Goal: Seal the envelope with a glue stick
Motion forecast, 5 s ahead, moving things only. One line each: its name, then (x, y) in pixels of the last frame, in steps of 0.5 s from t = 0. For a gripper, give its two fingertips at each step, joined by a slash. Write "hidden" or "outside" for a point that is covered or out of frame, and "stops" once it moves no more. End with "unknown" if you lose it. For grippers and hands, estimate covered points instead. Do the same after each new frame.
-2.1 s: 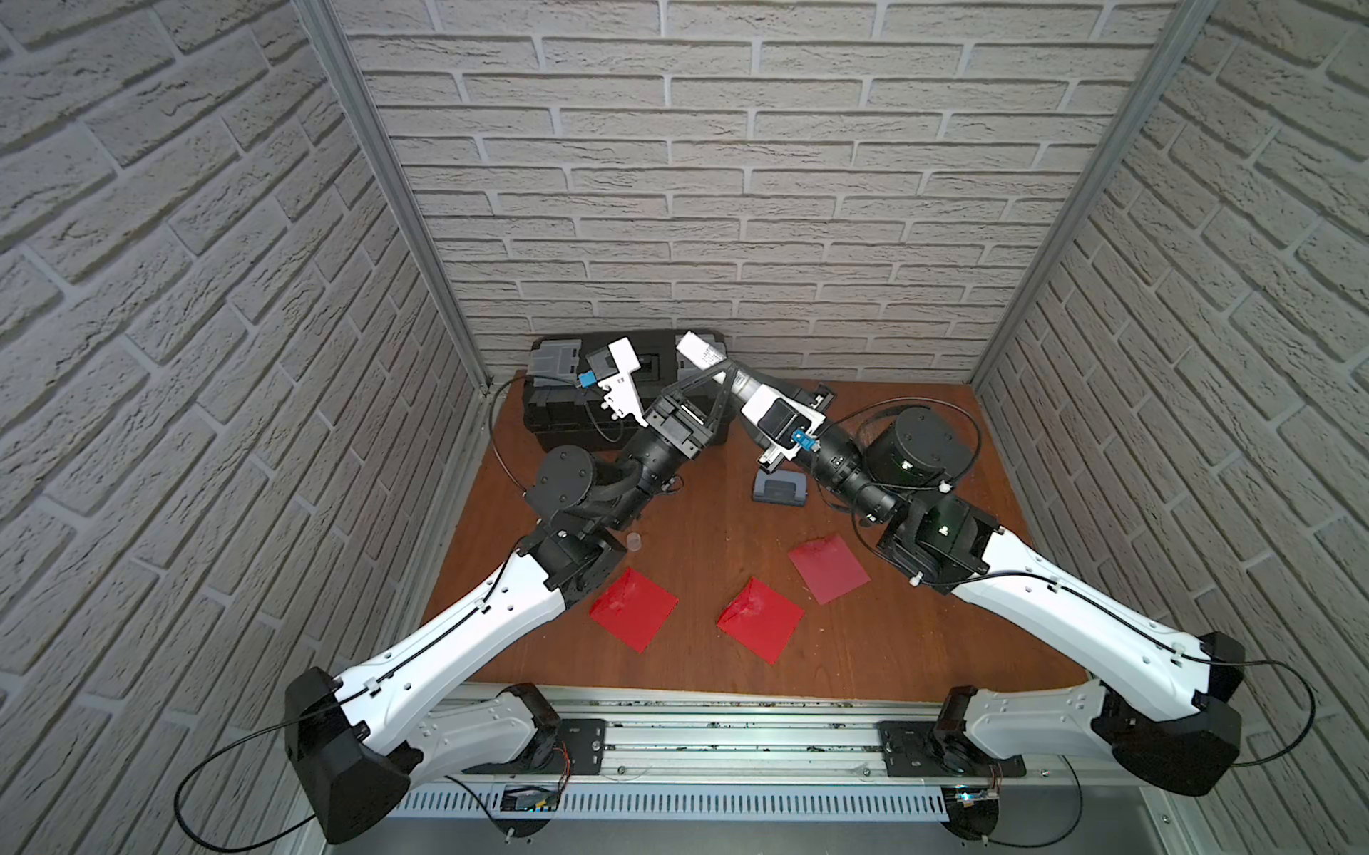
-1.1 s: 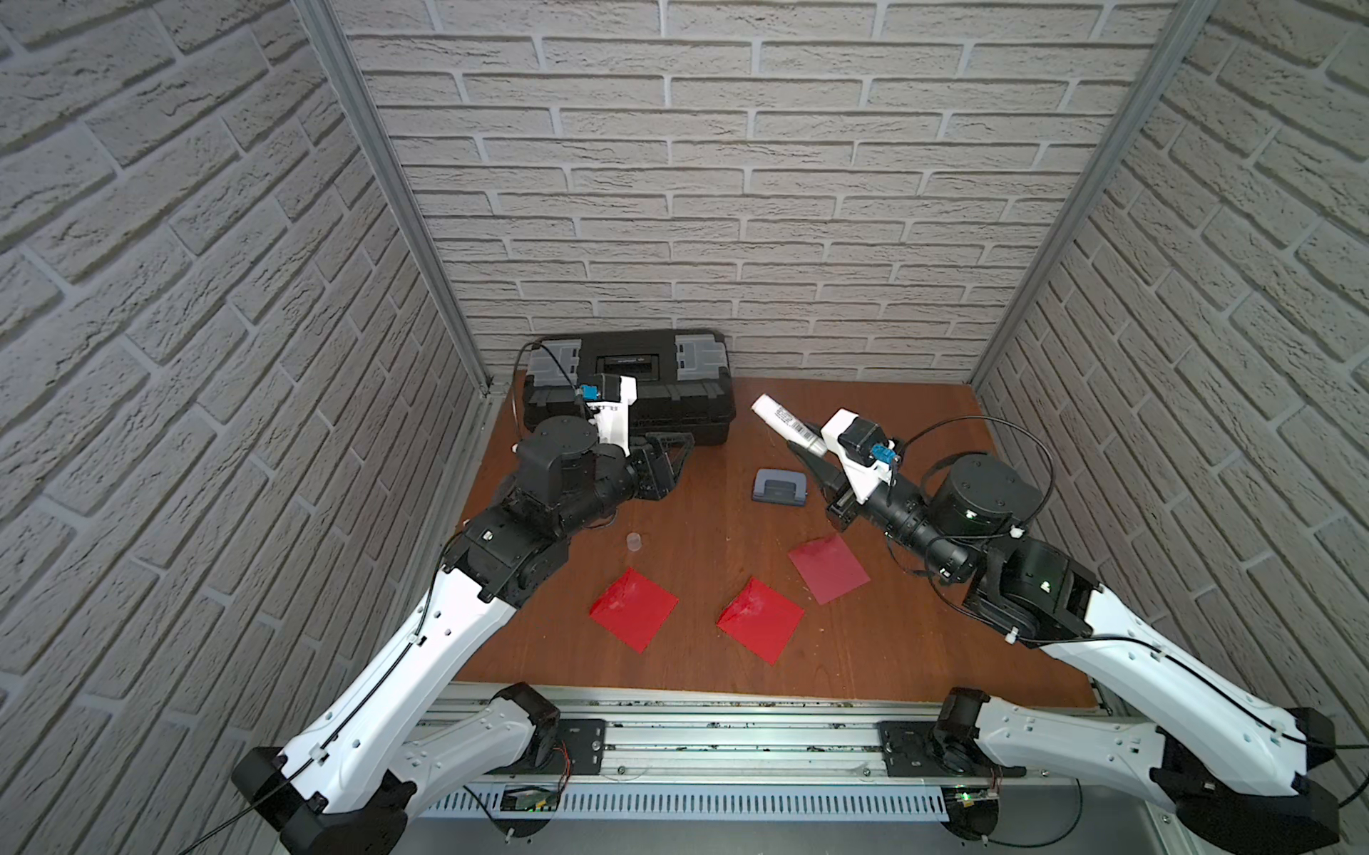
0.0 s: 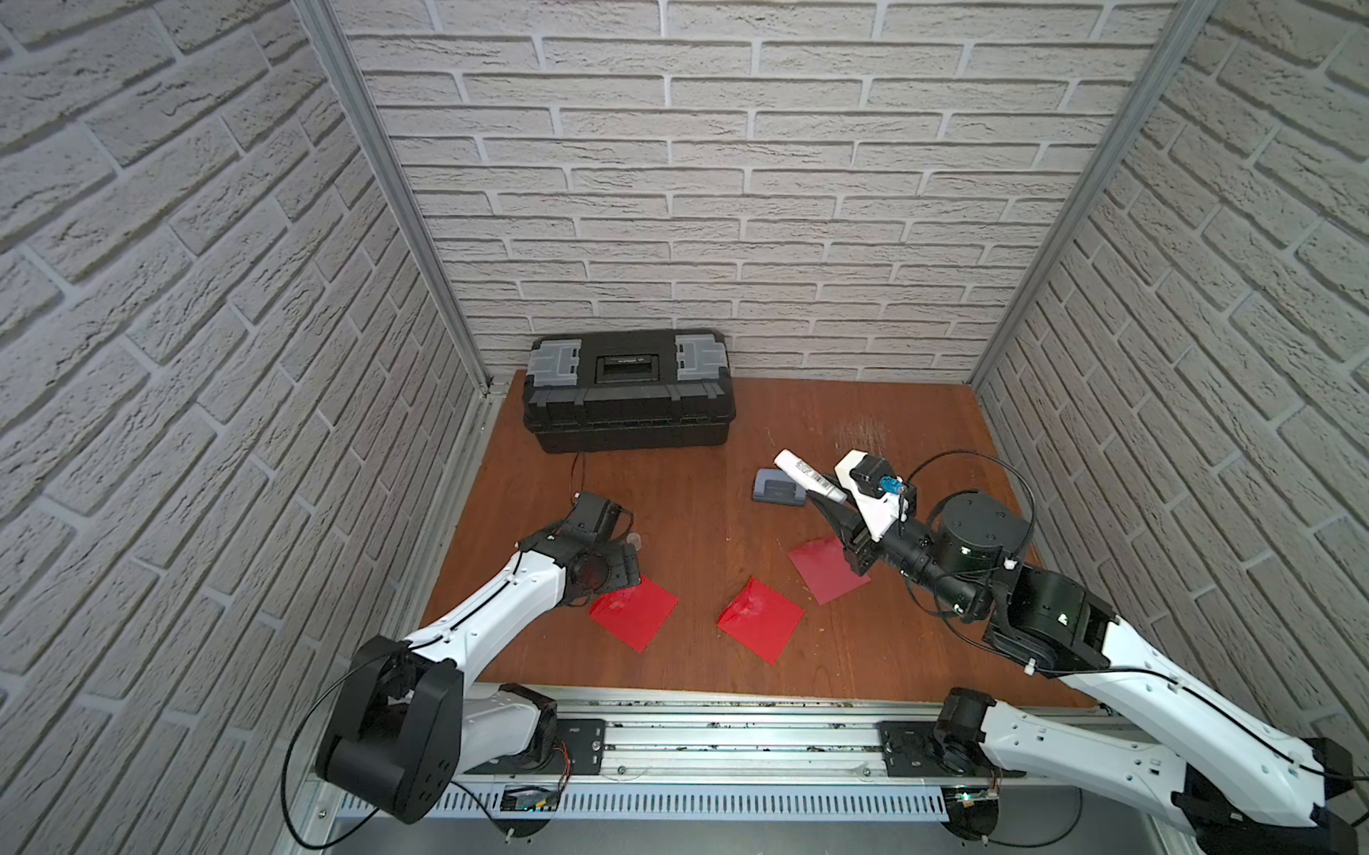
white glue stick: (811, 479) (811, 479) (806, 481) (799, 484) (796, 481) (790, 483) (769, 493) (742, 546) (706, 592) (697, 609) (694, 610)
red envelope: (633, 609) (645, 606) (658, 603) (662, 602) (664, 600) (665, 599) (681, 607) (700, 612) (703, 617) stops
robot's left gripper: (584, 584)/(630, 572) (600, 607)/(643, 595) (624, 624)/(662, 616) (625, 631)/(643, 626) (636, 628)/(649, 625) (638, 635)/(642, 634) (649, 635)/(649, 635) (667, 633)/(667, 633) (670, 639)/(670, 639) stops
robot's right gripper: (811, 494)/(823, 482) (814, 494)/(826, 482) (807, 497)/(818, 486) (798, 500)/(810, 490) (798, 497)/(810, 487) (793, 496)/(804, 487) (770, 493)/(781, 486) (739, 549)/(750, 543) (703, 608)/(715, 602) (687, 615)/(699, 608) (682, 609)/(693, 602)

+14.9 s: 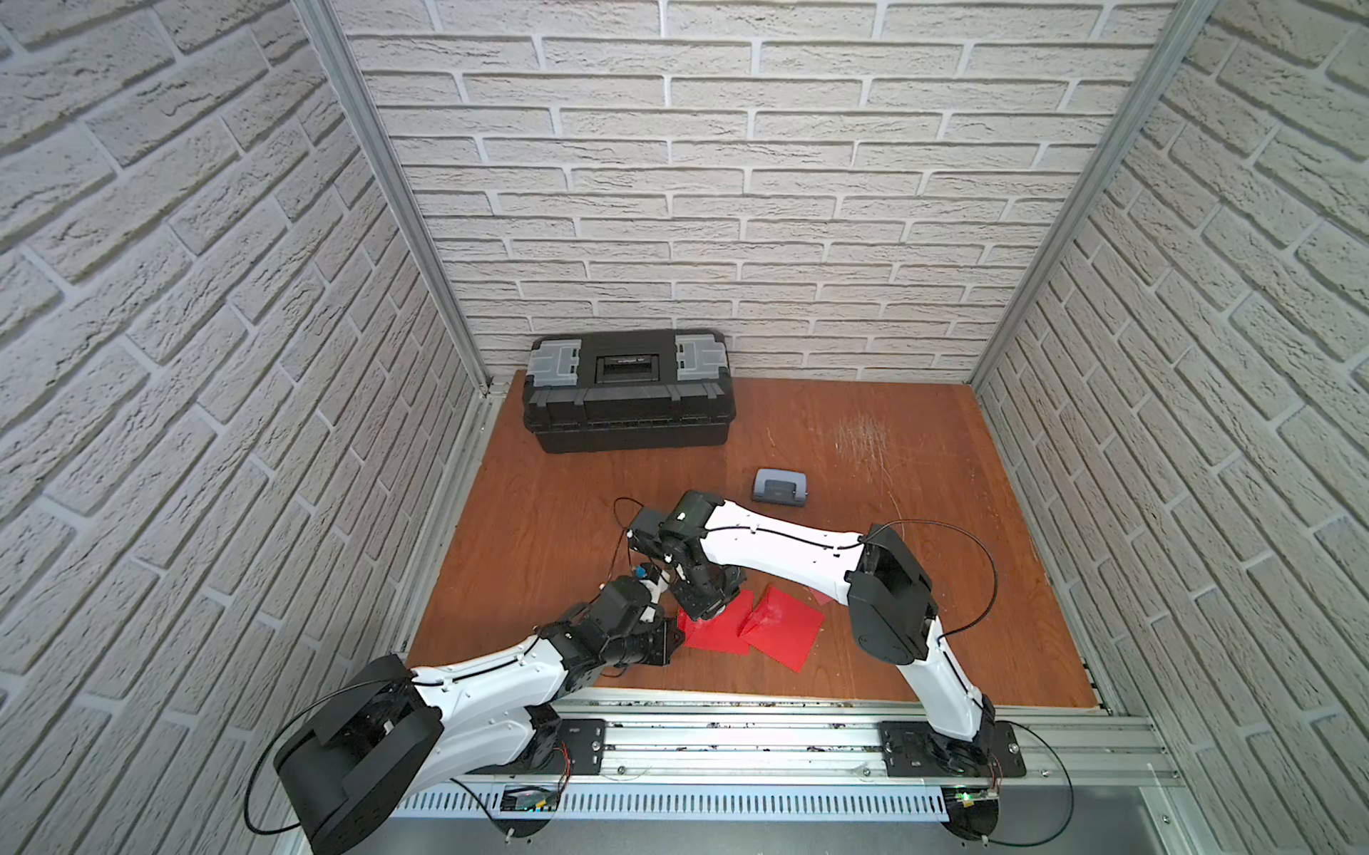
white glue stick: (704, 605) (712, 587) (721, 570) (734, 555) (760, 556) (764, 564) stops
robot's left gripper: (681, 640)/(681, 640) (681, 640)/(681, 640) (678, 640)/(678, 640) (645, 634)/(660, 635) (650, 623)/(663, 625) (670, 606)/(680, 608) (675, 605)/(680, 606) (661, 596)/(661, 596) (663, 606)/(667, 608) (672, 608)/(691, 612) (663, 607)/(685, 611)
robot's right gripper: (709, 609)/(720, 602) (700, 616)/(711, 610) (695, 608)/(706, 602) (730, 559)/(742, 557) (756, 557)/(768, 555) (759, 566)/(771, 564) (760, 565)/(771, 564) (762, 567)/(773, 565) stops

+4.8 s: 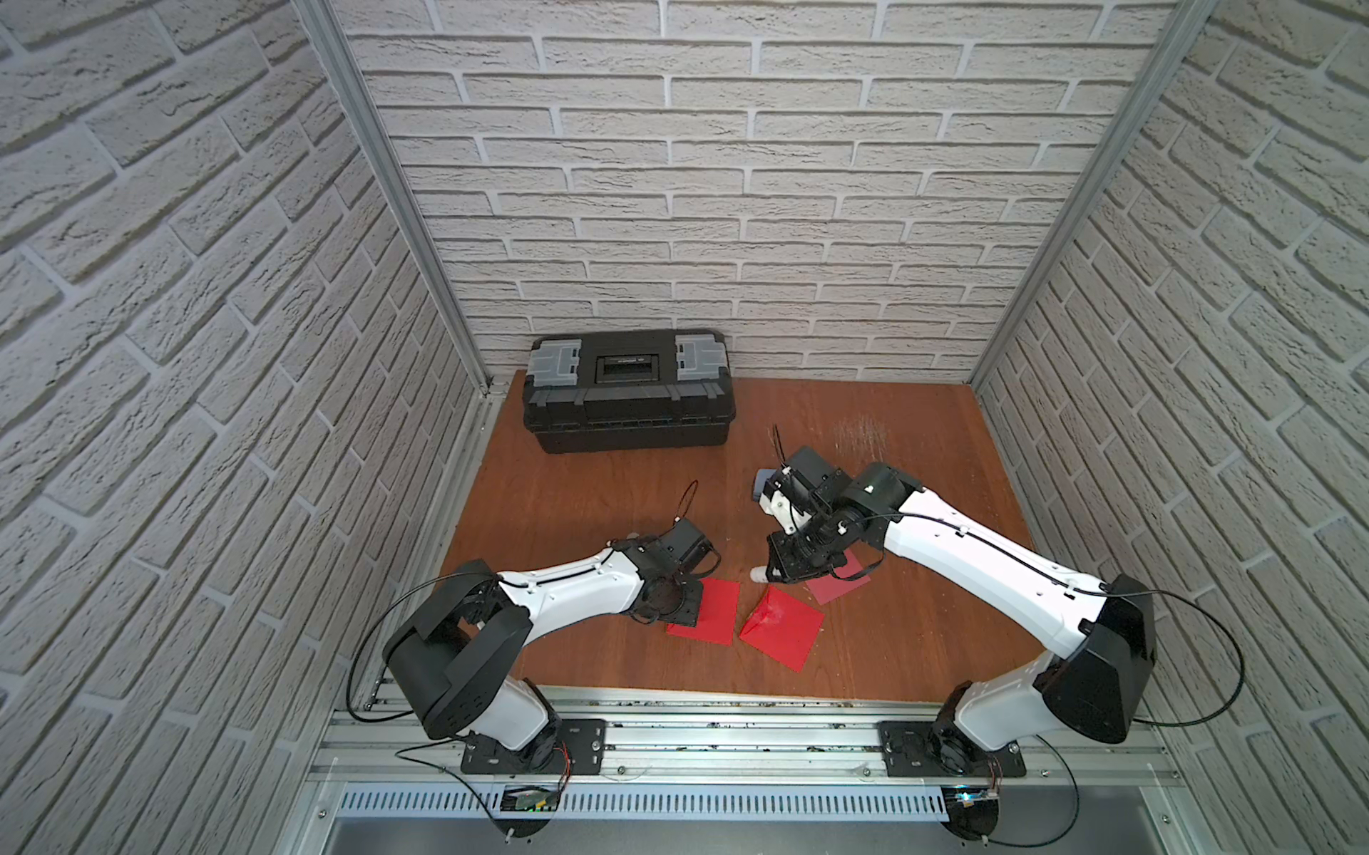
robot's left gripper: (669, 607)/(693, 611) (669, 603)/(677, 604) (652, 601)/(652, 601) (654, 607)/(654, 607) stops

